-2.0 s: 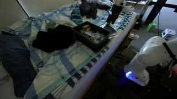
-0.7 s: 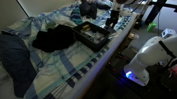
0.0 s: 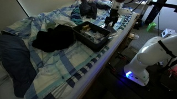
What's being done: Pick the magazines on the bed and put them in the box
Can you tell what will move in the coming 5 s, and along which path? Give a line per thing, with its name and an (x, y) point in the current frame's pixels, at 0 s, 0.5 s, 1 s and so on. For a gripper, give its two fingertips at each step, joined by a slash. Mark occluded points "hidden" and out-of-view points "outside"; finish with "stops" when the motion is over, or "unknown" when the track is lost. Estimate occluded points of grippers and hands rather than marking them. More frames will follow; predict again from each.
gripper: (112, 27)/(106, 28) (112, 24)/(106, 24) (113, 25)/(107, 24) (112, 25)/(107, 25) (112, 26)/(106, 25) (113, 26)/(107, 26) (115, 27)/(109, 26) (117, 26)/(111, 26) (117, 28)/(112, 27) (116, 29)/(112, 28) (115, 31)/(111, 29)

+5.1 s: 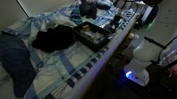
gripper: (114, 31)/(110, 29) (112, 31)/(109, 30) (110, 29)/(110, 29) (110, 28)/(110, 28) (111, 28)/(109, 27) (112, 28)/(108, 26) (112, 28)/(108, 26) (111, 28)/(107, 26) stops

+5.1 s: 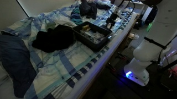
dark magazine in plastic sleeve: (105, 29) (105, 29) (105, 29) (105, 29) (104, 29) (103, 28) (102, 27) (101, 22) (100, 17) (99, 13) (98, 18)
gripper: (110, 29)/(106, 27) (110, 29)/(106, 27) (110, 30)/(106, 28) (110, 29)/(106, 28) (109, 29)/(105, 28) (107, 29)/(105, 28) (105, 26)/(105, 26) (104, 21)/(104, 21) (105, 16)/(105, 15) (103, 12)/(102, 12) (98, 14)/(98, 14)

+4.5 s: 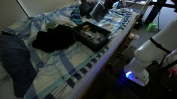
dark magazine in plastic sleeve: (99, 12) (98, 18) (97, 24) (96, 29) (95, 31) (94, 33) (94, 35) stops
gripper: (103, 12)/(103, 12) (99, 14)/(98, 14) (98, 20)/(98, 20) (99, 28)/(99, 28) (98, 32)/(98, 32) (99, 32)/(96, 31) (102, 26)/(97, 22) (104, 21)/(99, 17) (108, 19)/(104, 16) (111, 22)/(107, 18) (112, 25)/(107, 21)

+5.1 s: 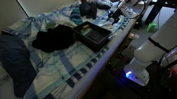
white illustrated magazine in plastic sleeve: (107, 32) (107, 32) (107, 32) (107, 32) (107, 32) (107, 32) (107, 32) (107, 32) (107, 32) (106, 30) (103, 25)
gripper: (112, 25)/(107, 21) (112, 26)/(107, 22) (113, 27)/(108, 24) (113, 29)/(109, 27) (113, 29)/(108, 27) (111, 30)/(106, 27) (111, 30)/(106, 28) (112, 31)/(107, 29) (110, 32)/(107, 31) (108, 30)/(108, 30) (107, 21)/(106, 21)

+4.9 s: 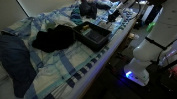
white illustrated magazine in plastic sleeve: (103, 27) (101, 20) (99, 14) (95, 12) (94, 18) (94, 25) (93, 31) (92, 32) (93, 34) stops
gripper: (107, 24)/(107, 24) (106, 14)/(106, 14) (104, 9)/(104, 8) (101, 10)/(101, 9) (99, 14)/(99, 14) (98, 22)/(98, 22) (96, 28)/(96, 28) (96, 30)/(94, 29) (99, 28)/(96, 25) (104, 23)/(100, 20) (105, 19)/(101, 15)

